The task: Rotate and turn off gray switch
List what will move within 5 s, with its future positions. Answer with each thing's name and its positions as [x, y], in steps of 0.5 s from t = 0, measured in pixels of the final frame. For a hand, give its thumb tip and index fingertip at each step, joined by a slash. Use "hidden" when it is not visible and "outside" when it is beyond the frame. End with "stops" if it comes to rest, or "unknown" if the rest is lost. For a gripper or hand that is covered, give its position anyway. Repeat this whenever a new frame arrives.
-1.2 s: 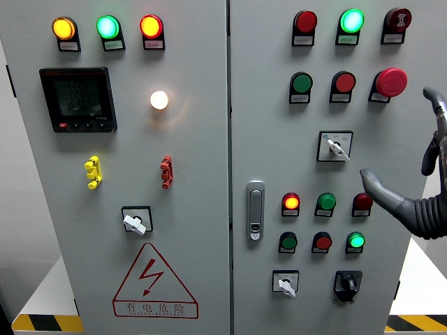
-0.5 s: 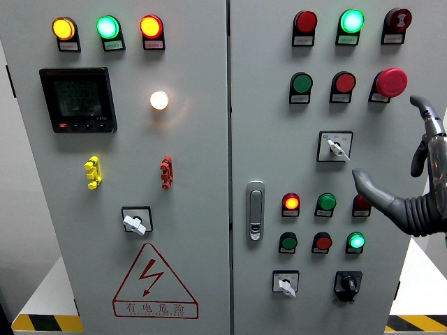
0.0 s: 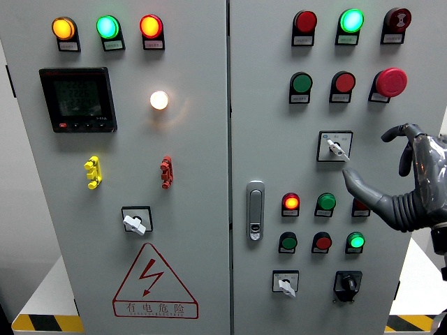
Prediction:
gray robot hand: [346, 171]/[383, 138] [332, 170]/[369, 153] [319, 168]/[355, 156] [315, 169]/[350, 157] [313, 168]/[348, 156] [311, 166]/[346, 155] [315, 160]/[344, 154] [321, 153]/[342, 153] [324, 150]/[341, 152] [325, 149]/[341, 154] [326, 149]/[340, 159]

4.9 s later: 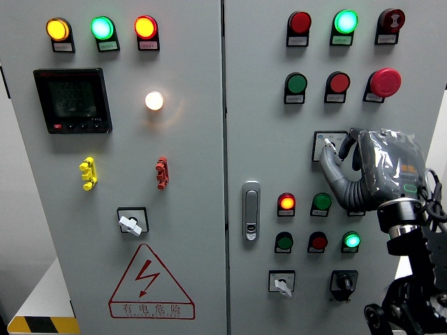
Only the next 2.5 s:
gray robot hand: [326, 147]/[341, 156] [327, 151]/[340, 165] [334, 146]/[345, 157] [344, 151]/[357, 135] [344, 166]/[380, 117] [339, 182]/[396, 108]

